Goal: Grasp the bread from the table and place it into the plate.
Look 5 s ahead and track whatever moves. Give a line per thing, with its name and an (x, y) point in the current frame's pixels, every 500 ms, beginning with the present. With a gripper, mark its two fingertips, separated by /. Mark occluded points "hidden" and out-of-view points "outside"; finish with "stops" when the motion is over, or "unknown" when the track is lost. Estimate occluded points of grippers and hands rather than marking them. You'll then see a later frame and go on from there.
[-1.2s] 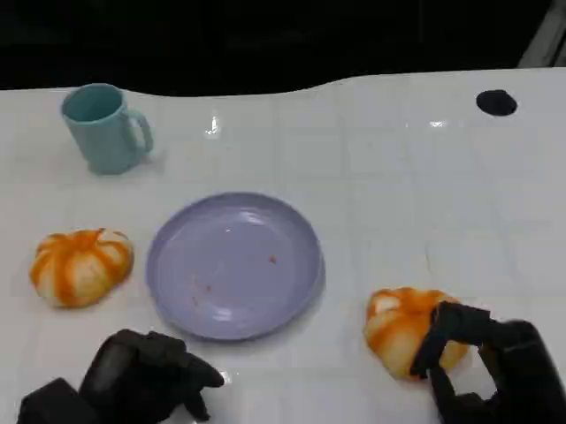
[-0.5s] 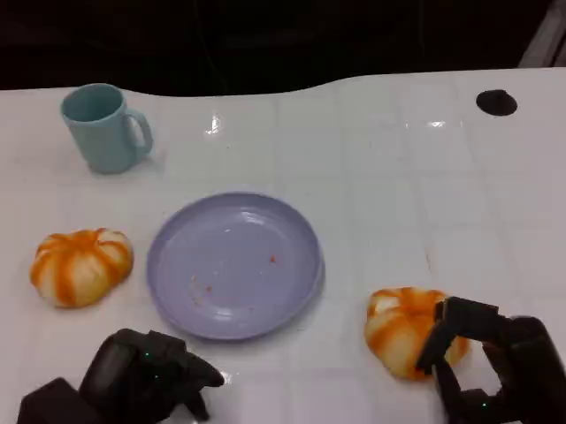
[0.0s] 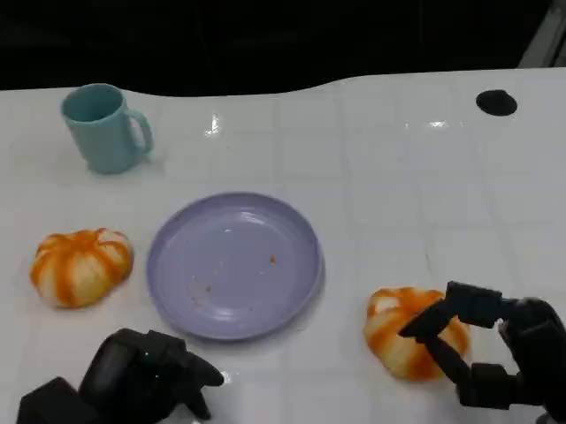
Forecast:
orange striped bread bun: (417, 333) (417, 333) (417, 333) (417, 333) (412, 327) (406, 317) (376, 281) (336, 245) (288, 244) (252, 257) (242, 273)
right gripper: (423, 337)/(400, 333) (436, 382)/(392, 300) (439, 391)/(386, 283) (436, 382)/(384, 284) (425, 369)/(385, 288) (411, 352)/(387, 290) (378, 320)/(364, 258) (337, 289)/(329, 224) (294, 284)/(277, 224) (266, 293)/(237, 229) (263, 302)/(229, 227)

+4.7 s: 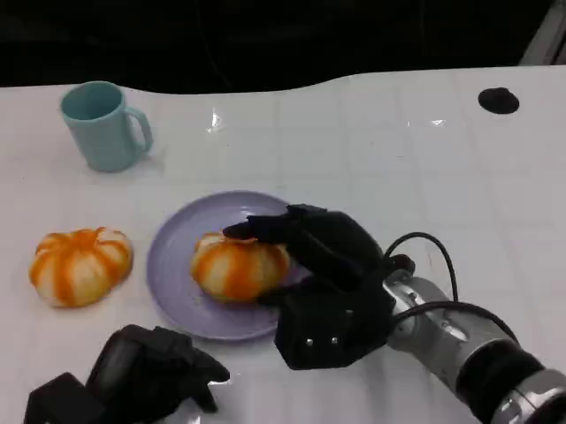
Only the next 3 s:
orange striped bread bun: (241, 265) (243, 278) stops
right gripper: (257, 299)/(223, 231) (267, 304)/(233, 223) (318, 313)/(288, 264) (369, 322)/(343, 304) (417, 348)/(390, 352) (424, 367)/(400, 373) (424, 374)/(399, 380)

